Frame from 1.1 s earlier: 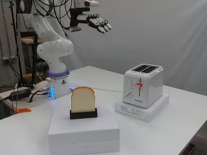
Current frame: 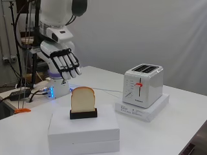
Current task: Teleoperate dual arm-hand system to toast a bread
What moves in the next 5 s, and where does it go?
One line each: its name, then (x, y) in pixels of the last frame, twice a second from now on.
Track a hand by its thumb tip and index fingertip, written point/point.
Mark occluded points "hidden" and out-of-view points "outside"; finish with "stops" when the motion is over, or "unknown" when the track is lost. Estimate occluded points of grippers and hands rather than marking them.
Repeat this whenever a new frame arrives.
slice of bread: (83, 101) (83, 101) (83, 101) (83, 101) (82, 99) (123, 61) (157, 62) (153, 60) (149, 57) (149, 62) (150, 69)
five-fingered robot hand: (77, 63)/(80, 74) (87, 52)/(93, 61) (78, 71)/(81, 87) (78, 96)/(80, 108) (81, 90)/(83, 91) (118, 52)/(122, 49) (151, 54)/(164, 57) (148, 51)/(161, 55) (145, 49)/(157, 53) (148, 52)/(160, 55) (154, 55)/(165, 58)

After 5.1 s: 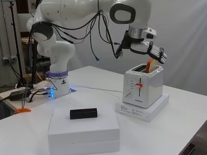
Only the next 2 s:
slice of bread: (151, 70) (151, 70) (150, 73) (150, 77) (150, 77)
red toaster lever: (139, 85) (139, 86) (138, 89) (137, 93) (137, 93)
five-fingered robot hand: (155, 56)/(166, 58) (145, 82)/(151, 92) (140, 87)/(147, 98) (135, 73)/(140, 80) (92, 54)/(84, 62)

